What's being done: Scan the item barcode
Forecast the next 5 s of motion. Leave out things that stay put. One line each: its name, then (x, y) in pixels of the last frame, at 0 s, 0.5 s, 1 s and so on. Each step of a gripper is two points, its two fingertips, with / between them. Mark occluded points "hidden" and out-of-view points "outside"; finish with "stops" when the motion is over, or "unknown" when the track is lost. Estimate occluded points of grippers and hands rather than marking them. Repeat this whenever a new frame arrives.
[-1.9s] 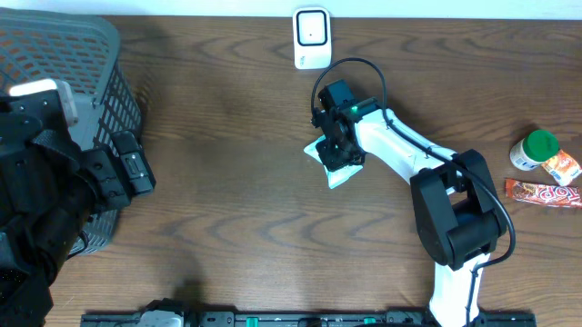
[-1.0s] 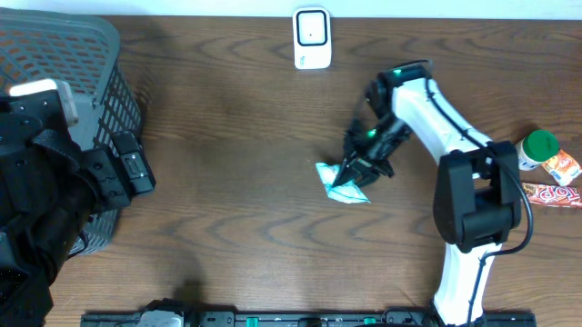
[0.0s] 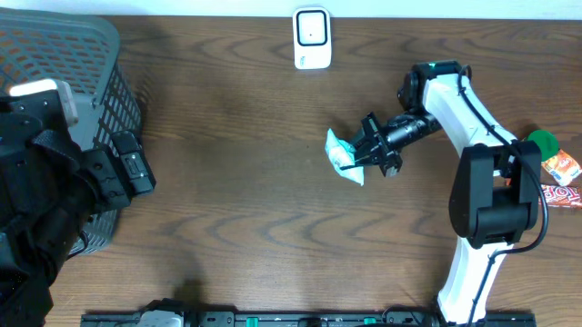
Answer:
light teal snack packet: (344, 157) (350, 156) (356, 155) (345, 166) (333, 176) (325, 184) (325, 184) (325, 184) (319, 185) (310, 174) (313, 151)
robot's right gripper: (339, 161)/(340, 164) (345, 159)/(346, 162) (350, 158)/(353, 164) (356, 153)/(366, 173) (334, 160)/(358, 185) (321, 175)/(347, 207) (321, 167)/(327, 203) (337, 168)/(340, 204) (330, 188)/(332, 196) (303, 182)/(304, 185) (309, 137)/(309, 140)

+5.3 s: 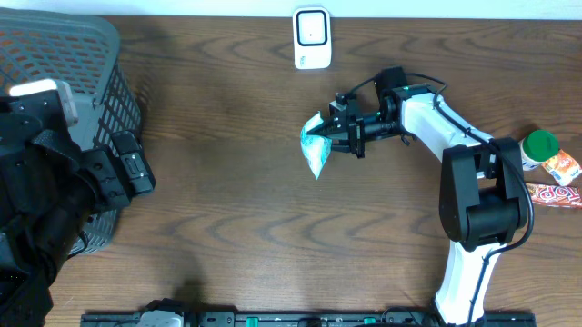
light teal snack packet: (316, 144) (321, 148) (331, 154) (354, 167) (369, 191) (372, 190) (365, 170) (357, 150) (353, 143) (343, 130) (323, 84)
robot's right gripper: (309, 138)/(309, 141) (310, 152)/(311, 155) (328, 153)/(328, 157) (354, 178)/(355, 182) (369, 198)/(372, 203) (381, 204)/(383, 210) (366, 178)/(367, 181) (349, 137)/(349, 141) (349, 134)/(349, 136) (342, 131)/(343, 132) (316, 70)/(319, 70)

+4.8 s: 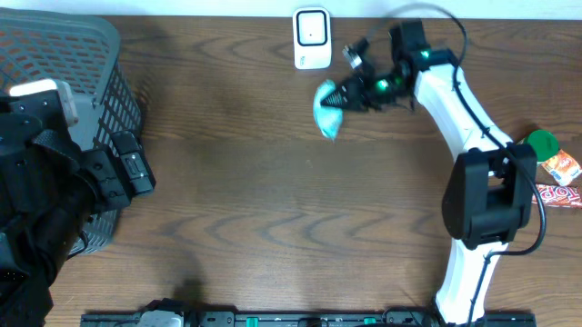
light teal snack packet: (327, 109) (320, 51) (321, 21) (318, 14) (312, 19) (310, 19) (334, 47) (373, 94) (417, 123) (442, 128) (466, 133)
robot's right gripper: (323, 101)/(325, 102) (322, 32)/(325, 31) (318, 27)/(321, 26) outside (311, 10)/(315, 9) (311, 11)/(316, 11) (319, 24)/(322, 24) (380, 77)/(384, 77) (426, 108)/(430, 109) (446, 113)/(453, 115) (482, 127)/(491, 130)

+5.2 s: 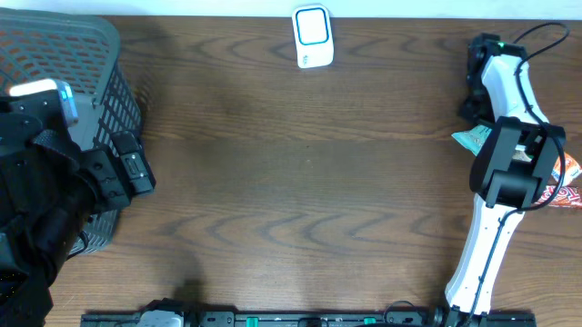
light teal snack packet: (476, 136) (478, 135) (478, 134) hidden hidden (507, 145) stops
robot's right gripper: (478, 121)/(511, 137) (483, 101)/(521, 121) (456, 79)/(463, 83) (460, 122)/(462, 122) (498, 143)/(498, 143) (492, 123)/(525, 133) (478, 87)/(538, 111) (497, 126)/(562, 155) (534, 123)/outside outside (493, 157)/(561, 158)

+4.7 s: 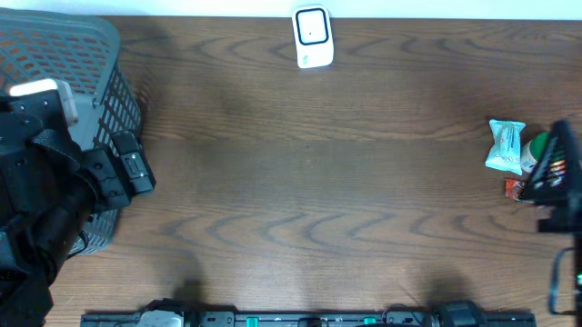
robot's left gripper: (58, 143)/(135, 132) (58, 143)/(135, 132) (58, 143)/(135, 132) (58, 143)/(135, 132) (58, 143)/(135, 132) (58, 143)/(135, 132) (58, 140)/(135, 130) (65, 108)/(141, 101) (121, 168)/(179, 168) (140, 184)/(193, 186) (140, 184)/(193, 186)
robot's right gripper: (551, 122)/outside (464, 166)/(524, 163) (435, 173)/(487, 171) (431, 179)/(479, 185) (437, 181)/(484, 189) stops

